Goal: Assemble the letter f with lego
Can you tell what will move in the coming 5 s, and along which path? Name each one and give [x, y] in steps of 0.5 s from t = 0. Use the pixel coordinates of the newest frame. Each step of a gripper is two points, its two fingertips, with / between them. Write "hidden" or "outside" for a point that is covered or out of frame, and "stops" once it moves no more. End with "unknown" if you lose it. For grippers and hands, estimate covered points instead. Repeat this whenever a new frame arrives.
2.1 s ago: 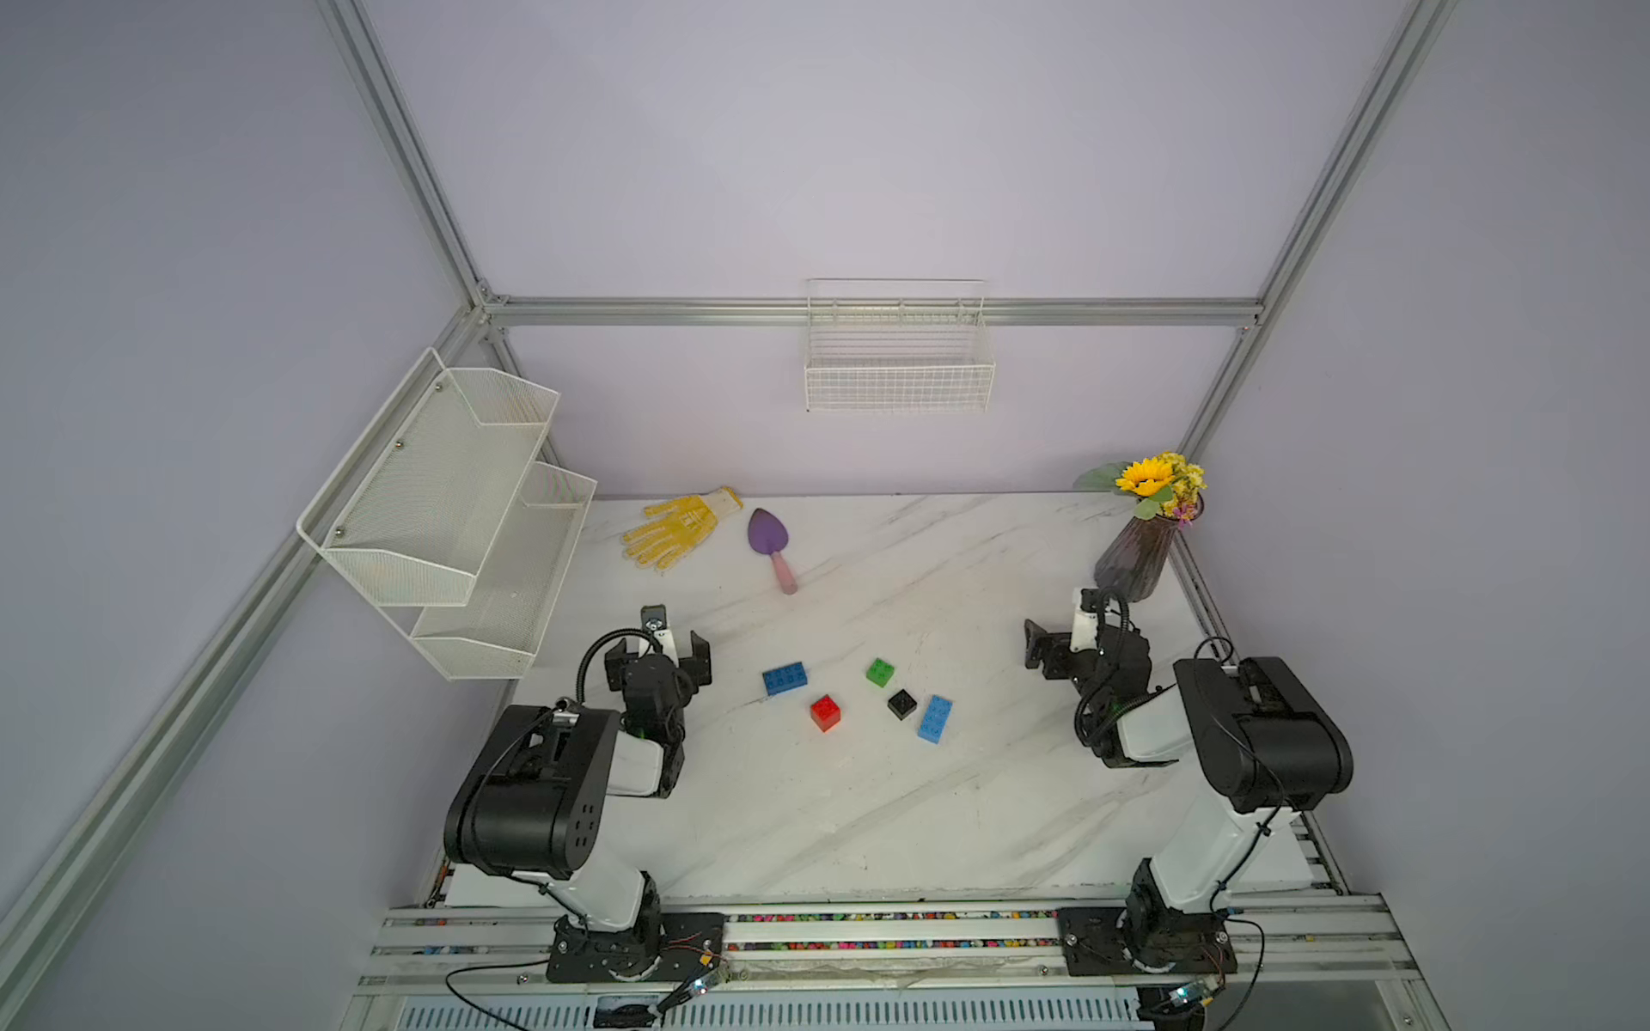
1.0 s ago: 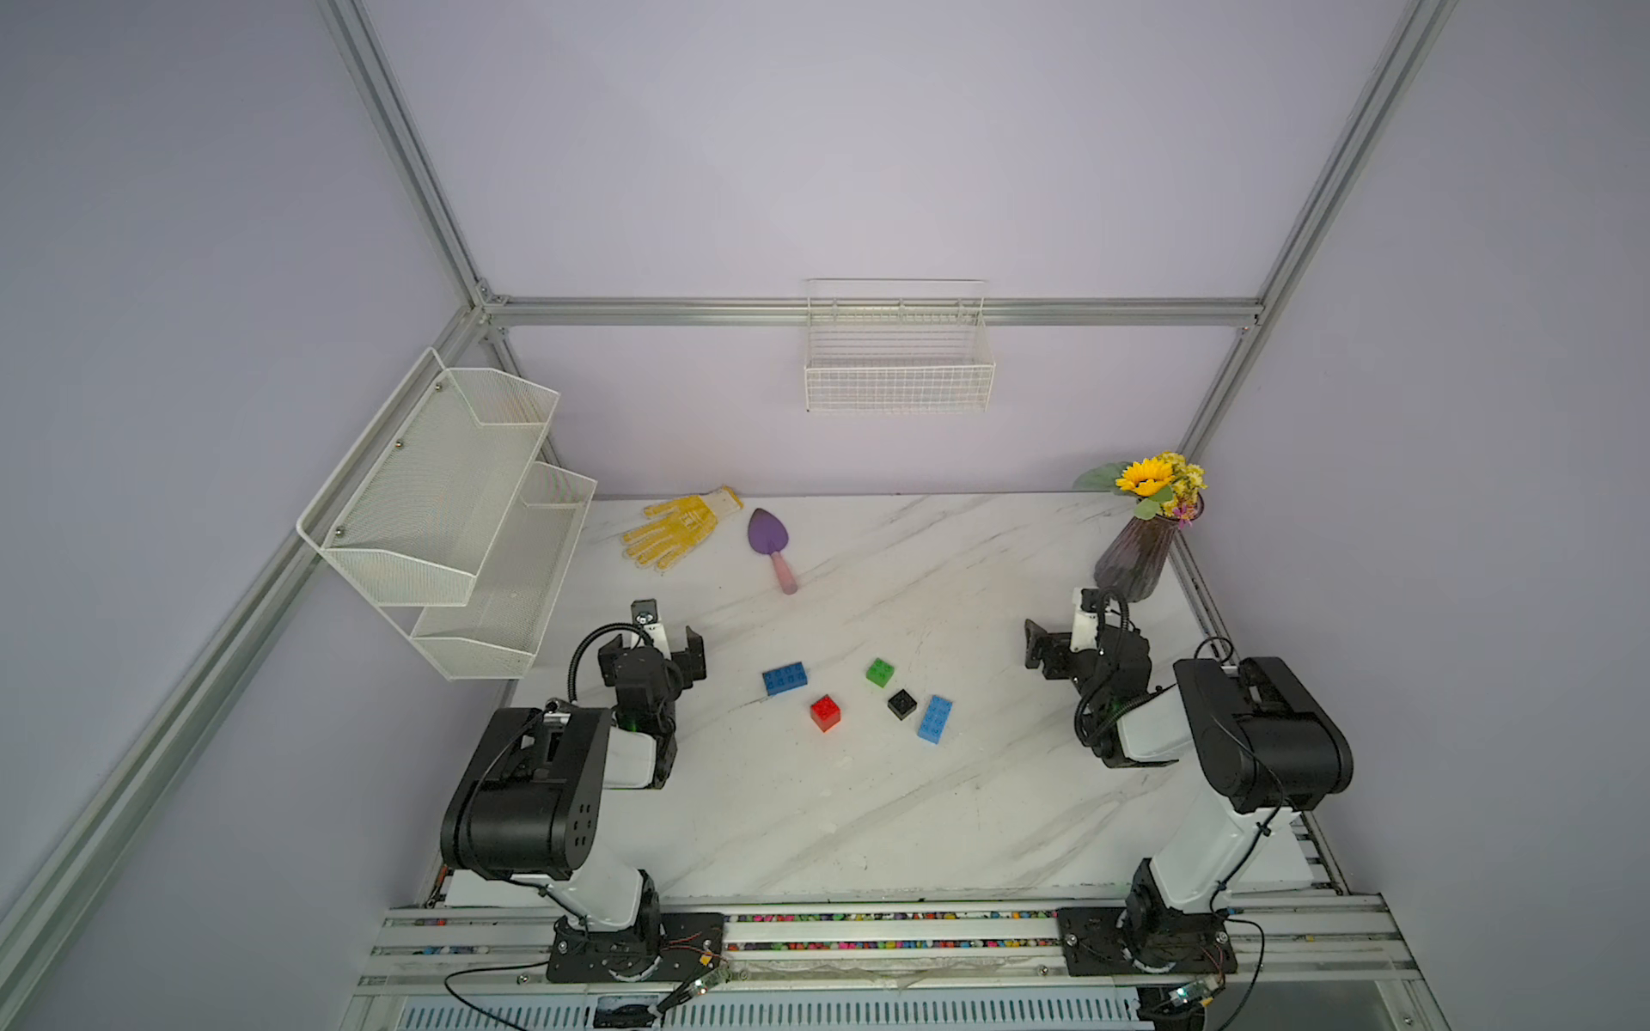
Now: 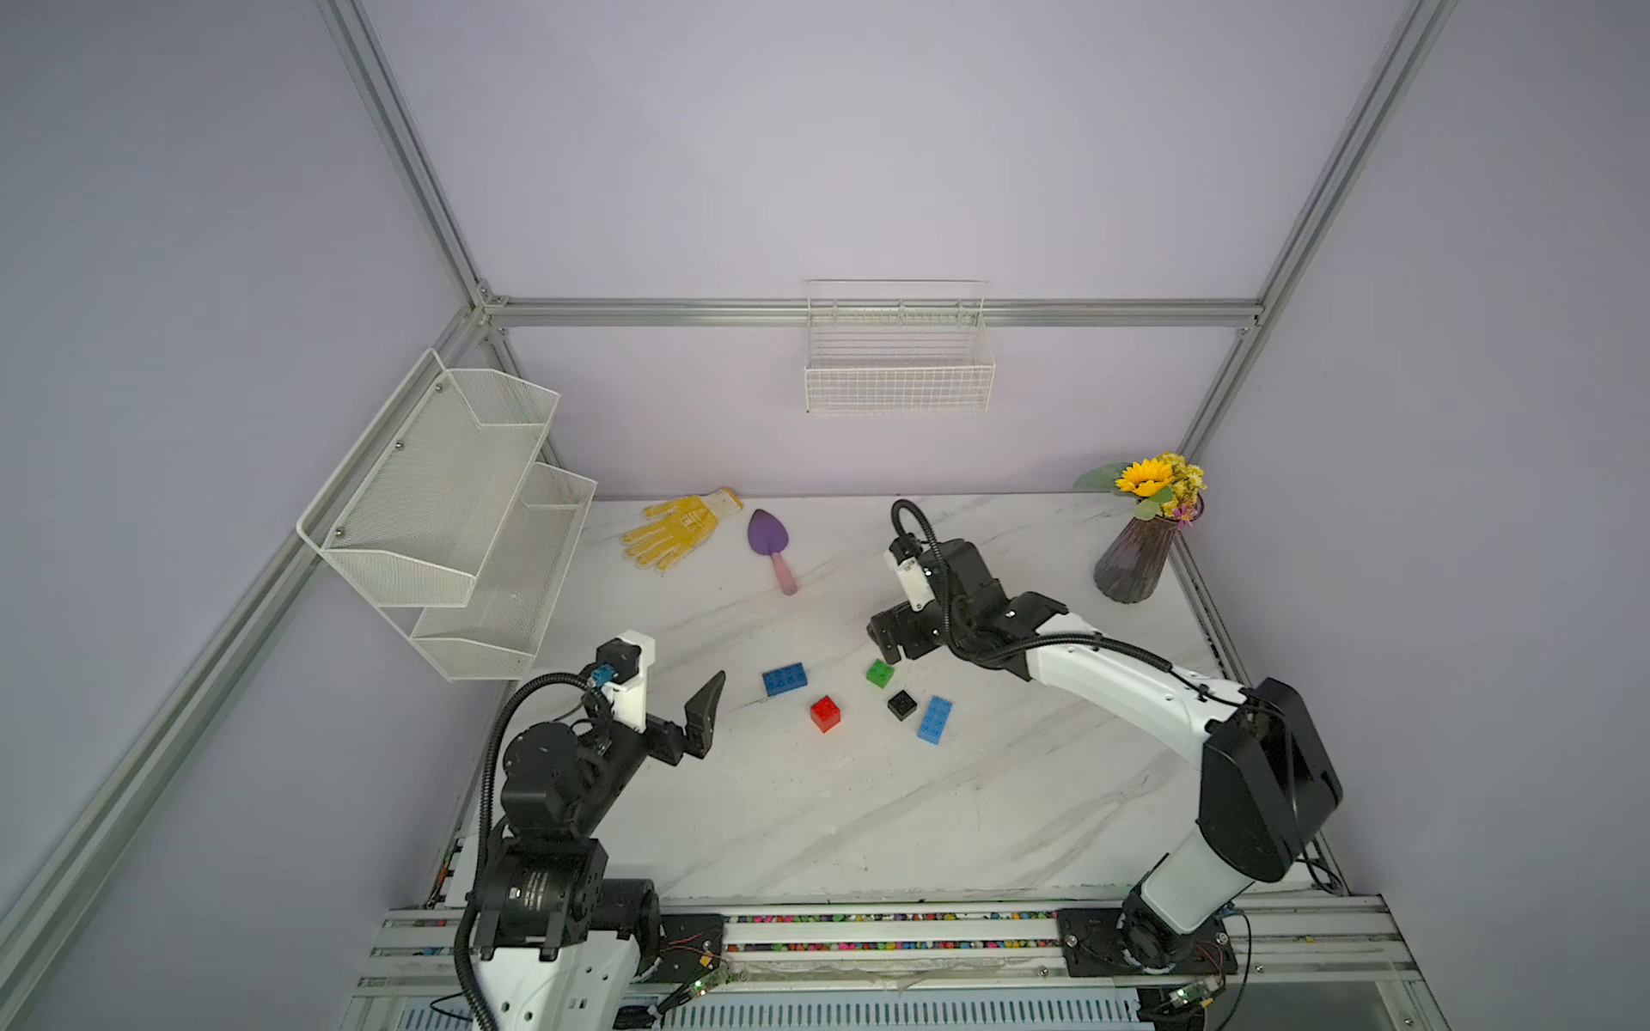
red lego brick: [825, 711] [825, 711] [825, 711] [825, 711] hidden hidden [898, 628] [906, 663] [913, 672] stops
robot's left gripper: [649, 646]/[722, 673] [684, 694]/[747, 733] [718, 710]/[772, 759] [741, 723]/[790, 780] [742, 723]/[792, 780] [727, 714]/[781, 768] stops
robot's right gripper: [872, 628]/[924, 604] [829, 705]/[870, 676] [817, 705]/[853, 682] [816, 717]/[844, 699] [818, 697]/[835, 685] [867, 619]/[887, 613] [887, 627]/[907, 624] [902, 664]/[922, 662] stops

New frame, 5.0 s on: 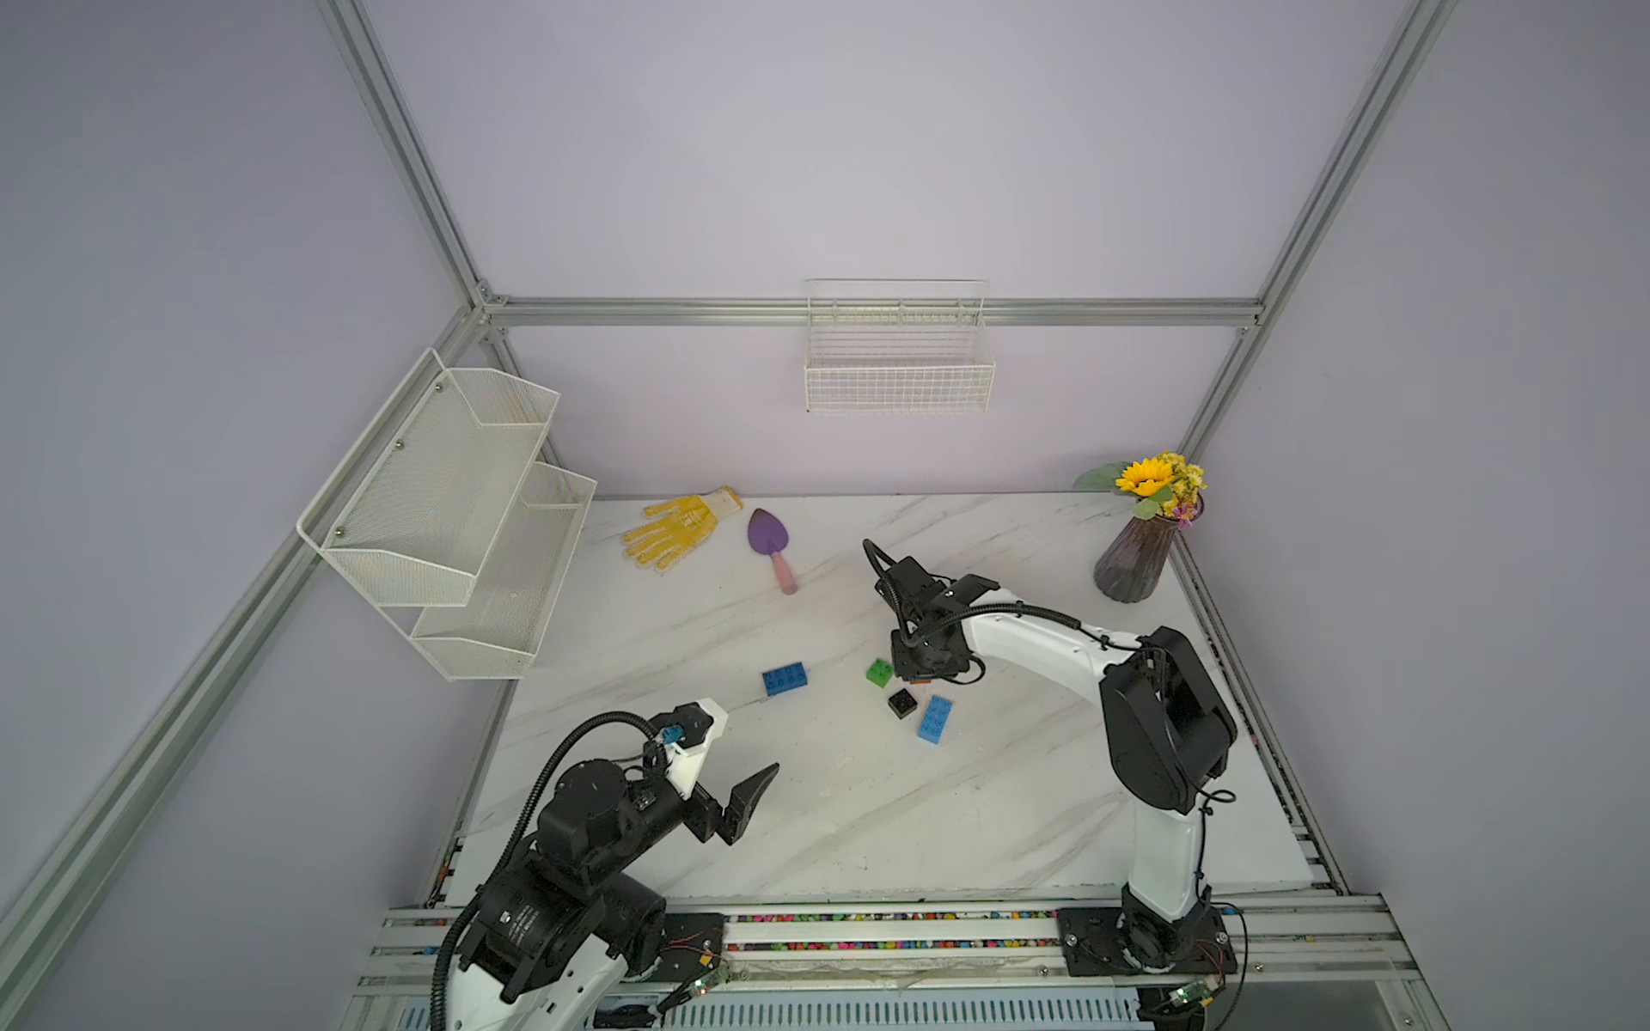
black lego brick: [902, 704] [902, 704] [902, 704] [902, 704] [902, 704] [902, 704] [876, 709] [841, 717] stops
robot's right gripper: [911, 666]/[932, 665] [913, 664]/[934, 663] [912, 669]/[933, 668] [902, 668]/[942, 665] [946, 672]/[949, 671] [929, 689]/[932, 689] [893, 702]/[896, 702] [856, 700]/[858, 699] [892, 668]/[894, 667] [899, 668]/[901, 668] [872, 676]/[875, 676]

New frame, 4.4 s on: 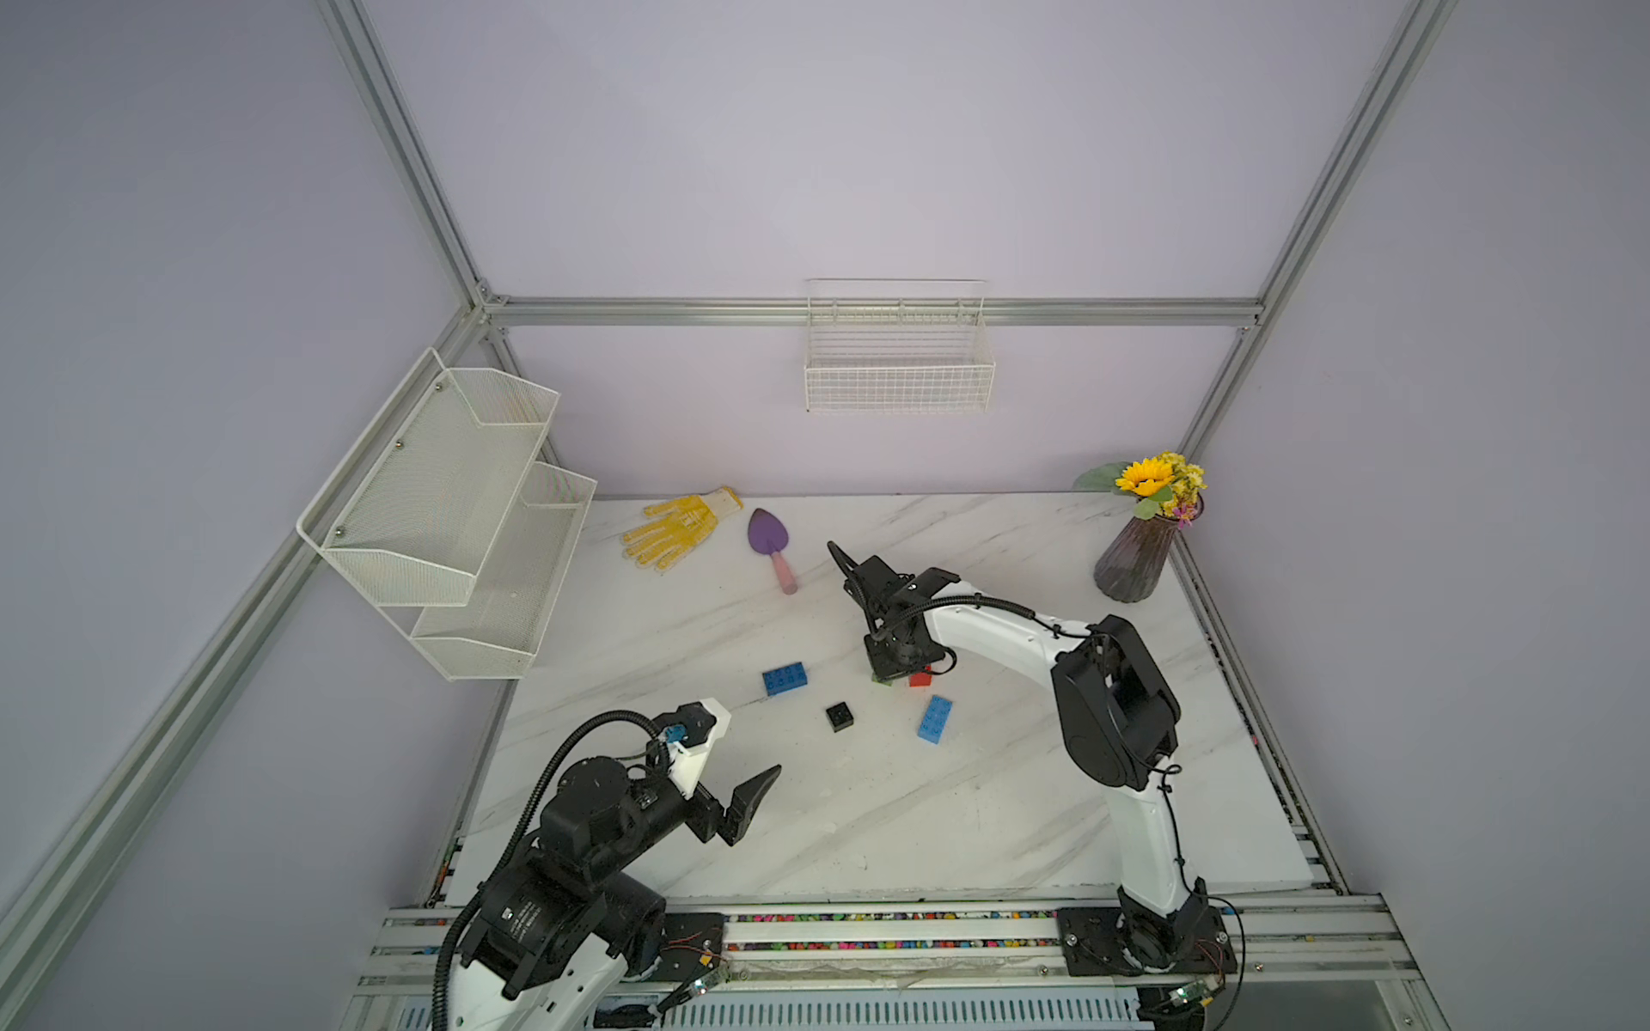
robot's right gripper: [899, 665]/[901, 665] [880, 677]/[882, 677] [873, 676]/[875, 675] [892, 671]/[916, 670] [913, 702]/[938, 708] [929, 715]/[961, 726] [938, 711]/[969, 723] [930, 704]/[961, 716] stops

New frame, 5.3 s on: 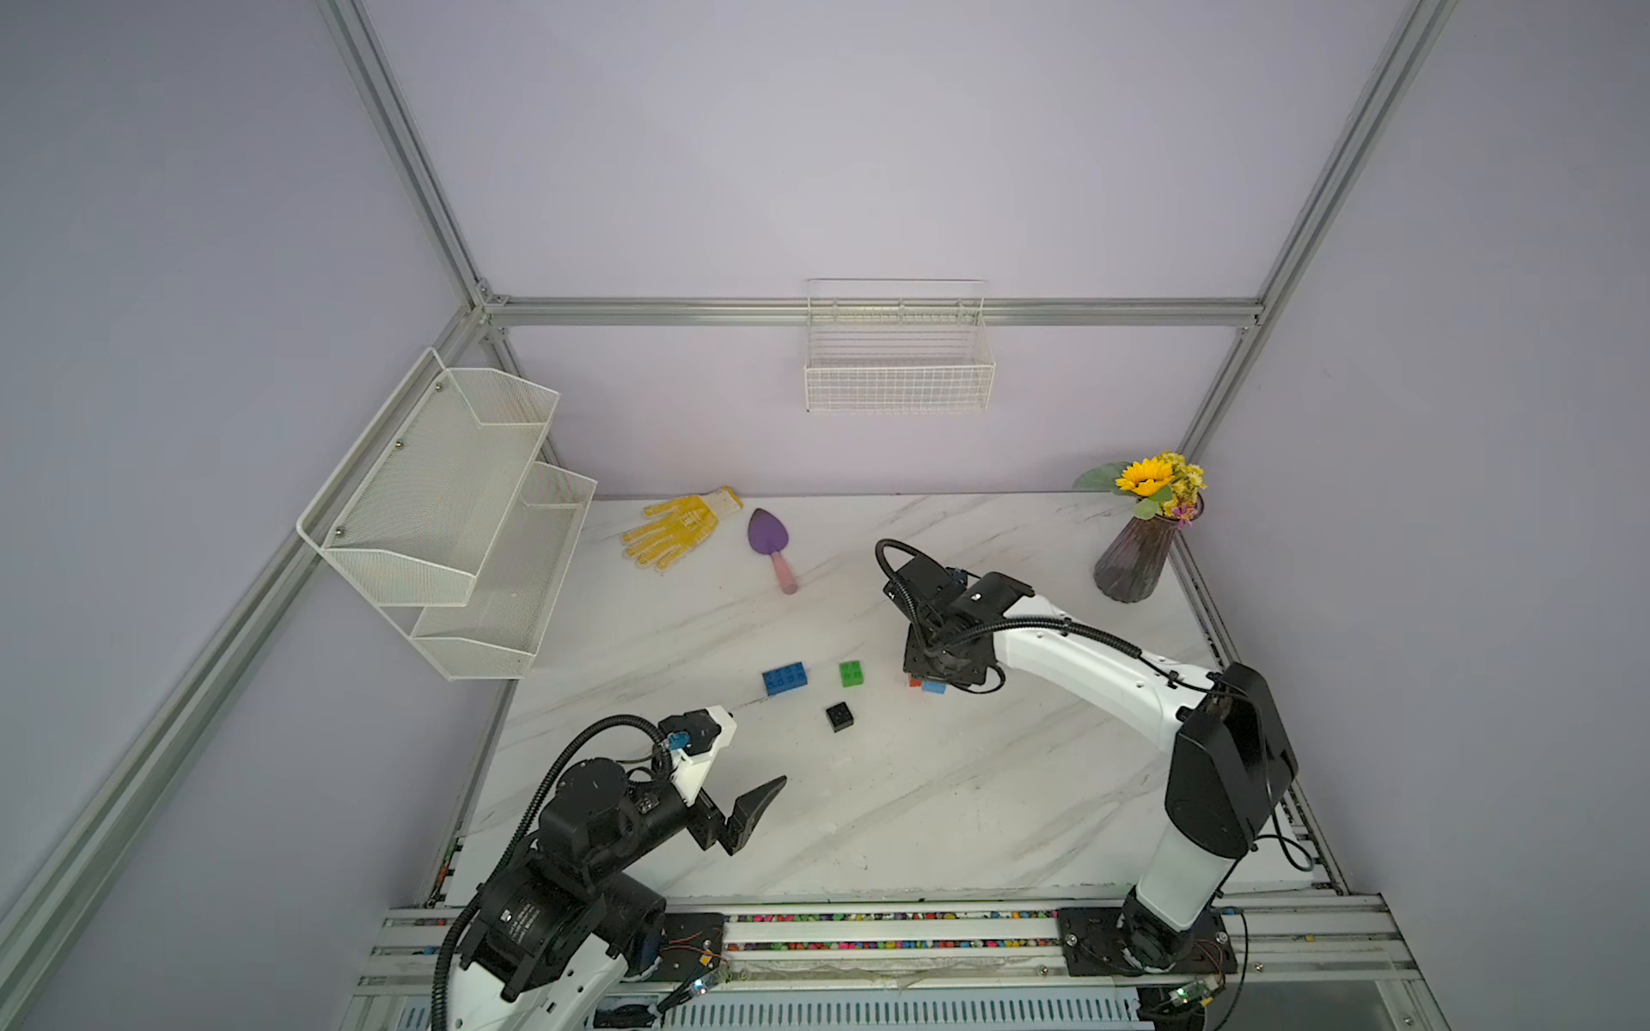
light blue lego brick: [936, 670] [925, 639] [917, 624] [913, 642] [917, 648] [919, 653] [920, 657] [918, 658] stops
robot's right gripper: [927, 664]/[949, 668] [911, 605]/[928, 592] [918, 636]/[921, 616] [912, 655]/[909, 635] [916, 658]/[912, 640] [923, 674]/[919, 656] [921, 672]/[917, 653] [919, 674]/[915, 656] [910, 676]/[909, 658] stops

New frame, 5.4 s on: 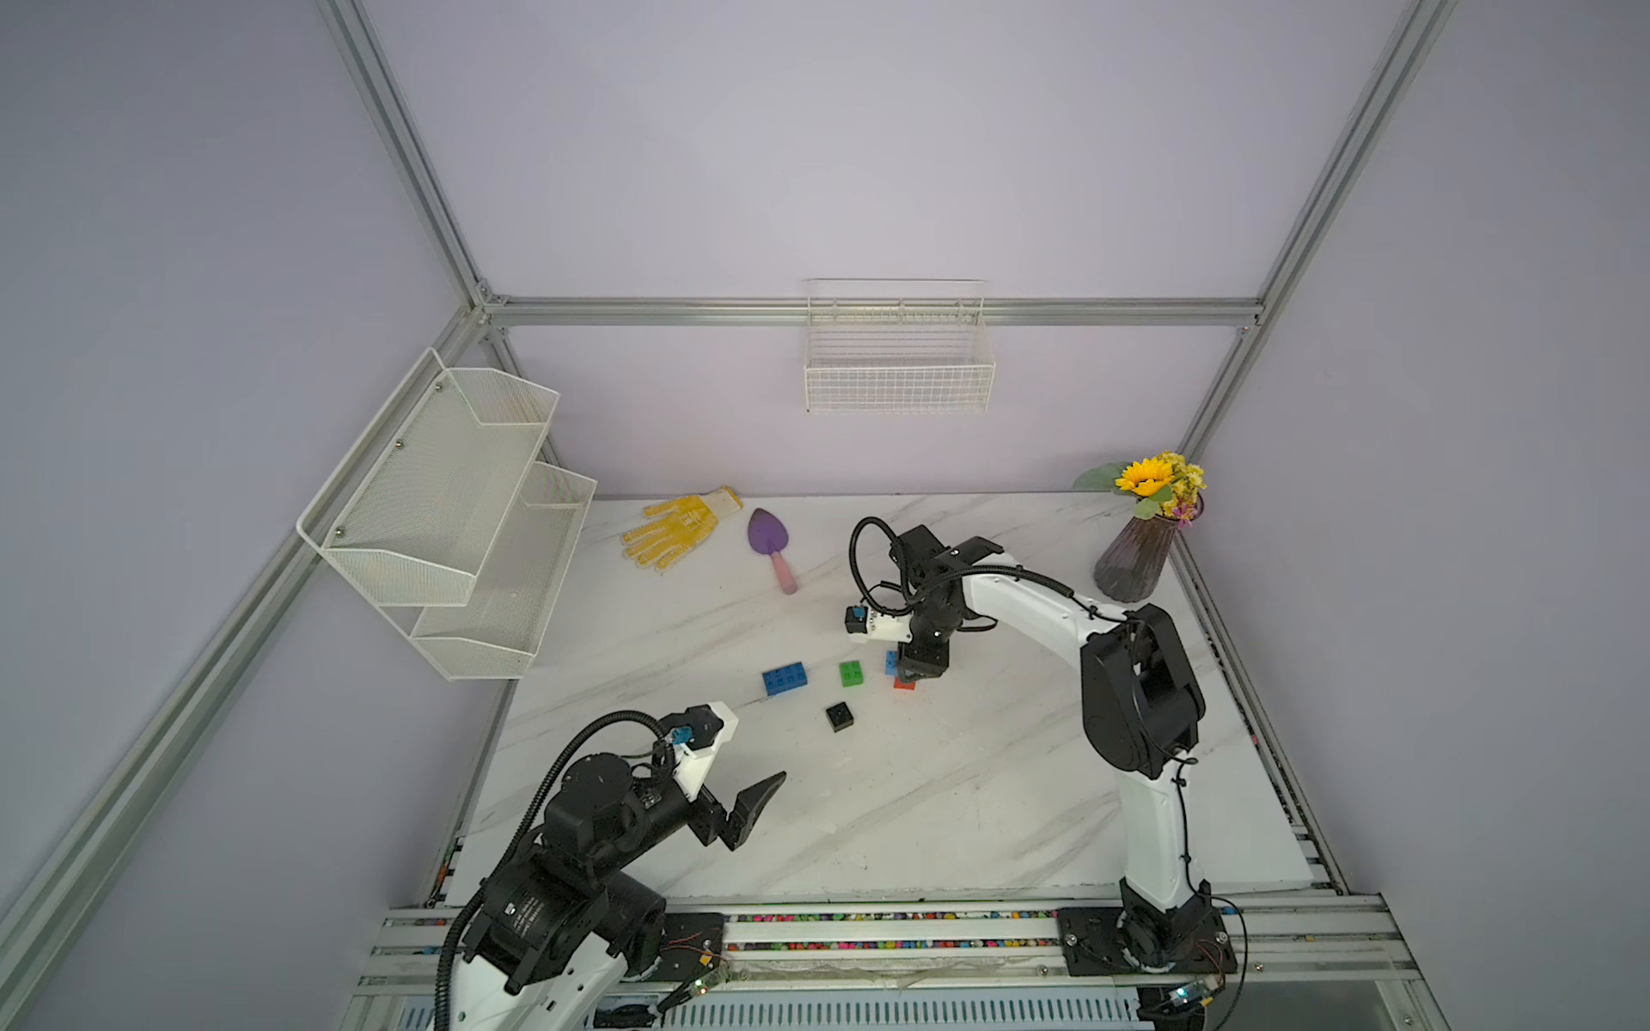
robot's right gripper: [903, 682]/[904, 654] [863, 668]/[863, 633] [845, 690]/[841, 657] [841, 676]/[837, 645] [846, 679]/[842, 650] [852, 684]/[849, 655] [857, 682]/[853, 652] [858, 688]/[853, 658] [857, 695]/[852, 666] stops

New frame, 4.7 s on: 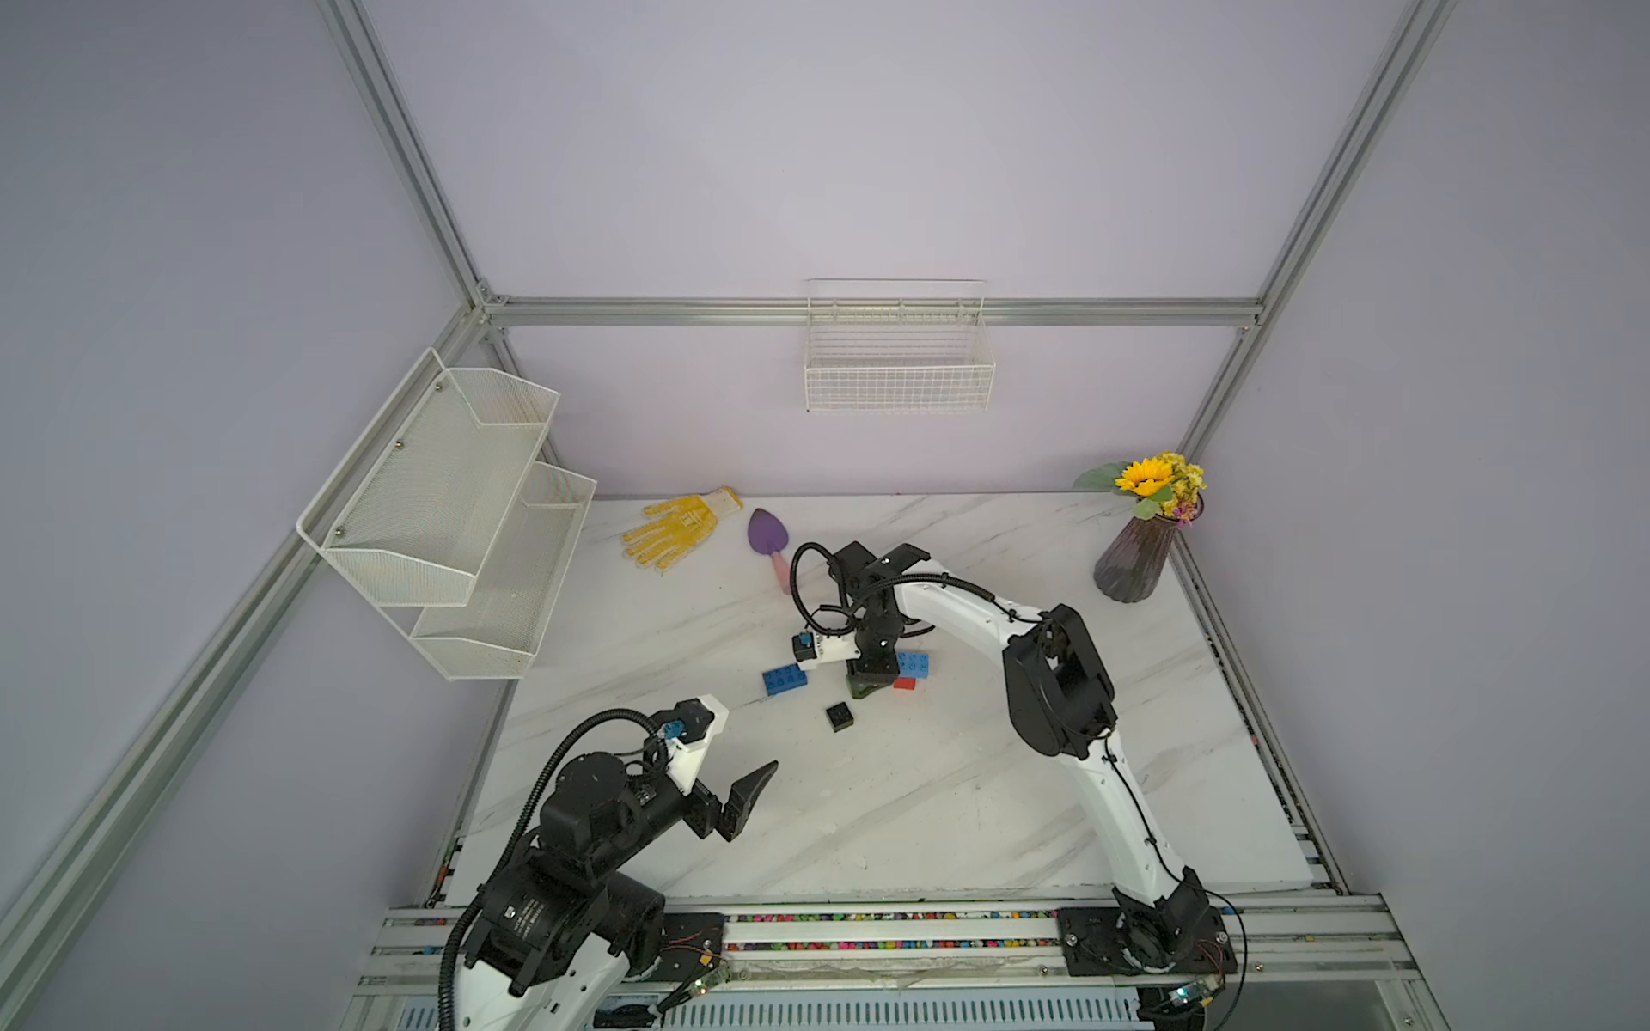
green lego brick: [858, 683] [857, 668] [877, 635] [901, 643] [911, 655] stops
robot's right gripper: [856, 698]/[852, 676] [851, 685]/[848, 668] [870, 648]/[869, 629] [896, 657]/[896, 639] [908, 668]/[908, 650] stops

